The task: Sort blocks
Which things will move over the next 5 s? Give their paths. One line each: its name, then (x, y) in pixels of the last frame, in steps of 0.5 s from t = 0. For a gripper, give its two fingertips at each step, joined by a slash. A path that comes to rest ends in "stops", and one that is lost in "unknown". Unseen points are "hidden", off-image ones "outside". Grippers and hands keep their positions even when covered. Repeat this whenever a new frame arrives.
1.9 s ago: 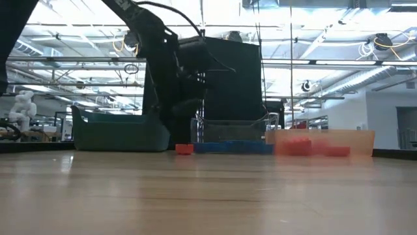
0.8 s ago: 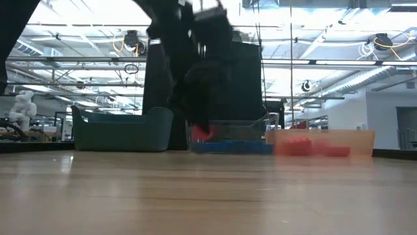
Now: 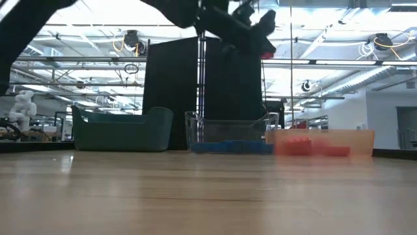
red block: (267, 54) (287, 86) (286, 91) (289, 93) (281, 89) (287, 83) (292, 81) (296, 78) (293, 80) (289, 80) (290, 81)
robot's left gripper: (270, 51)/(274, 49) (289, 84)/(294, 82) (286, 91)/(298, 82) (290, 95)/(303, 80) (284, 92)/(291, 75) (289, 85)/(292, 69) (294, 83)/(297, 66) (298, 81)/(301, 63) (298, 81)/(301, 63) (293, 81)/(295, 64) (295, 81)/(297, 64)
robot's right gripper: outside outside outside outside (343, 16)/(343, 16) (323, 57)/(323, 57) (298, 65)/(298, 65) (292, 78)/(292, 78) (305, 90)/(305, 90) (289, 83)/(289, 83) (290, 94)/(290, 94)

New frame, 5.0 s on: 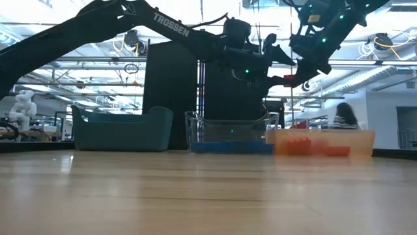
red block: (290, 81) (297, 148) stops
robot's left gripper: (295, 81)/(297, 64) (296, 79)/(299, 60) outside outside outside outside outside outside outside outside outside
robot's right gripper: (290, 94)/(290, 94) (299, 89)/(299, 89) (338, 41)/(338, 41) (356, 34)/(356, 34) (357, 32)/(357, 32) (357, 32)/(357, 32) (359, 34)/(359, 34) (364, 38)/(364, 38) stops

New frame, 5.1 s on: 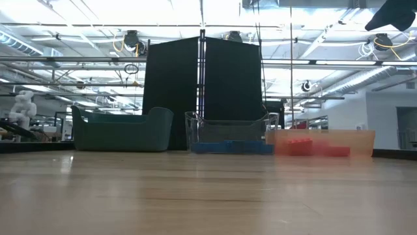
red block: hidden hidden hidden hidden (242, 49) (267, 64) (288, 92) (288, 100) (295, 123) (301, 144) (301, 144)
robot's left gripper: outside outside outside (96, 124)/(103, 121) (244, 58)/(251, 52) (267, 62)/(274, 58) (291, 92)/(298, 88) (288, 100)/(300, 94) (287, 96)/(301, 88) (308, 26)/(312, 6) outside
robot's right gripper: (363, 38)/(363, 38) (364, 38)/(364, 38) (364, 38)/(364, 38) (367, 22)/(367, 22) outside outside outside outside outside outside outside

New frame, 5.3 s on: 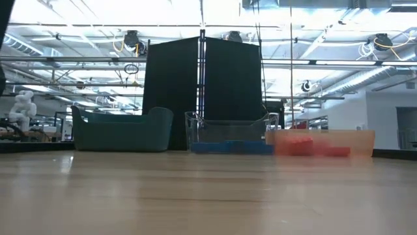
robot's left gripper: outside outside outside outside outside outside outside (65, 10)/outside (92, 43)/(65, 26) (80, 40)/(43, 19) (94, 53)/(66, 37)
robot's right gripper: outside outside (362, 10)/(362, 10) (361, 18)/(361, 18) (354, 22)/(354, 22) (359, 12)/(359, 12) (365, 53)/(365, 53) (401, 28)/(401, 28) (409, 25)/(409, 25) (394, 32)/(394, 32) (375, 42)/(375, 42)

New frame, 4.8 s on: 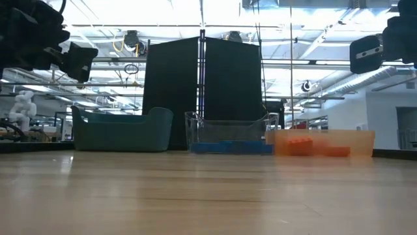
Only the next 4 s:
robot's right gripper: (394, 33)/(394, 33) (348, 58)/(348, 58) stops

